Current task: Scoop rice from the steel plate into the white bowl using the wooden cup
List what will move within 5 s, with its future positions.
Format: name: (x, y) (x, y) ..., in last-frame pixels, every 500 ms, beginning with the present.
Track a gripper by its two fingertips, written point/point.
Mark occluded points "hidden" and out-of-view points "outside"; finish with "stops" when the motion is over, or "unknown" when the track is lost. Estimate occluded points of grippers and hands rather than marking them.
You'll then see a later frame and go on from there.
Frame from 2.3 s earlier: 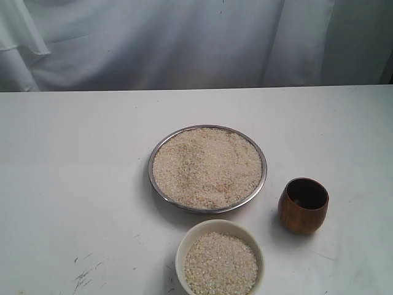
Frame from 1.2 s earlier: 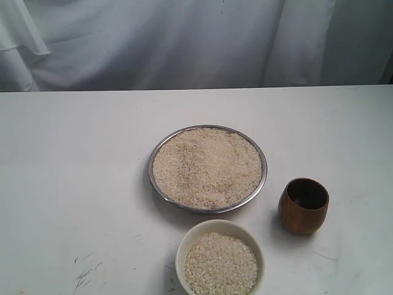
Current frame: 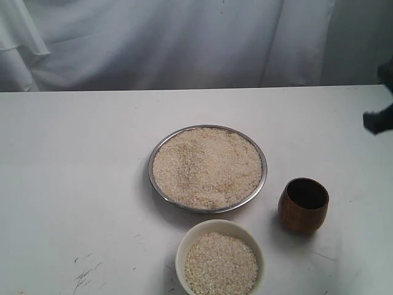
wooden cup: (303, 206) (303, 206) (303, 206) (303, 206) (303, 206) (303, 206) (303, 206) (303, 206) (302, 189) (276, 158) (239, 143)
robot's right gripper: (384, 75)/(384, 75) (384, 155)/(384, 155) (334, 118)/(334, 118) (349, 150)/(349, 150) (329, 157)/(329, 157) (292, 200)/(328, 176) (283, 200)/(328, 173) (277, 214)/(320, 190) (283, 202)/(320, 189) (249, 151)/(284, 134) (219, 159)/(245, 133)

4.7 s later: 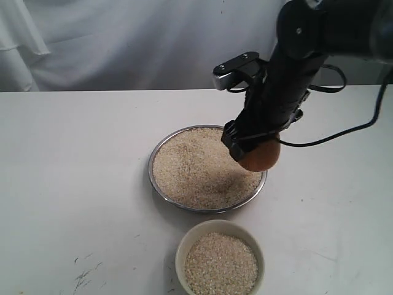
wooden cup: (259, 146) (228, 141) (226, 144) (226, 148) (226, 148) (226, 148) (225, 148) (220, 149) (211, 150) (205, 151) (197, 152)
robot's right gripper: (236, 155)/(267, 134) (208, 154)/(234, 128) (207, 157)/(232, 129) (208, 132)/(245, 100) (277, 135)/(282, 131) (265, 134)/(265, 134) (255, 135)/(255, 135) (240, 135)/(240, 135) (219, 136)/(219, 136) (213, 128)/(213, 128) (210, 136)/(210, 136)

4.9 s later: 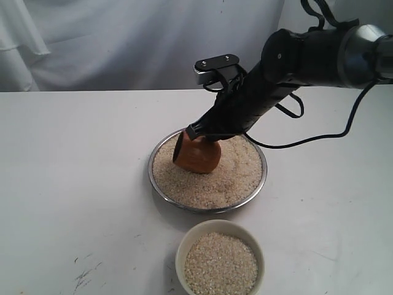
robot's right gripper: (211, 137)/(211, 137) (200, 137)/(200, 137) (192, 141)/(192, 141) (220, 115)/(220, 115) (221, 128)/(227, 109) (199, 154)/(209, 118) (198, 137)/(213, 104) (196, 141)/(208, 105) (186, 143)/(203, 105) (187, 128)/(207, 96) (191, 139)/(208, 108)

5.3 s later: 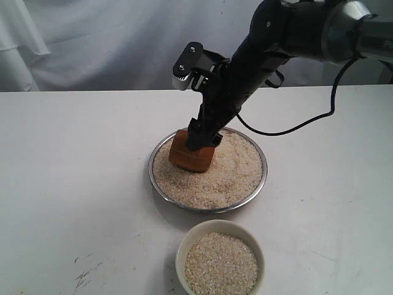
wooden cup: (192, 151) (192, 151) (192, 151) (192, 151) (195, 146) (200, 133) (215, 118) (237, 128) (242, 135) (252, 134) (258, 134)
robot's right gripper: (190, 146)/(206, 110) (191, 160)/(206, 125) (191, 171)/(204, 137) (191, 176)/(203, 142) (191, 164)/(201, 136) (201, 160)/(211, 132) (216, 140)/(227, 109) (247, 157)/(251, 122) (253, 159)/(247, 123) (267, 149)/(255, 114) (275, 151)/(261, 117)

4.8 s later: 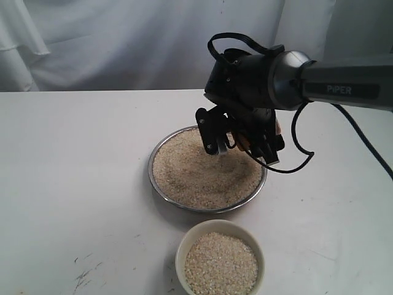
wooden cup: (256, 132) (260, 138) (260, 149) (246, 156) (234, 158) (227, 158) (224, 155) (220, 147) (220, 144) (218, 142) (213, 144)
robot's right gripper: (272, 147)/(258, 112) (276, 155)/(262, 121) (281, 165)/(265, 133) (268, 170)/(249, 139) (249, 173)/(232, 142) (241, 174)/(225, 142) (237, 174)/(226, 141) (228, 167)/(225, 134) (221, 167)/(222, 135) (218, 167)/(223, 137) (209, 167)/(214, 138)

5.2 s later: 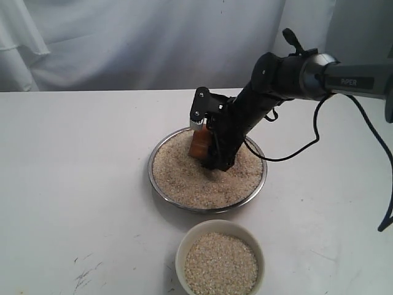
wooden cup: (211, 144) (215, 138) (220, 127) (220, 104) (208, 78) (198, 69) (190, 76) (182, 92) (200, 113) (218, 134) (228, 146)
robot's right gripper: (206, 166)/(212, 138) (212, 161)/(216, 135) (215, 153)/(213, 127) (207, 121)/(213, 101) (189, 95)/(203, 82) (182, 83)/(198, 72) (176, 104)/(193, 91) (164, 107)/(184, 95) (178, 124)/(197, 102) (199, 158)/(218, 129) (222, 198)/(241, 161)

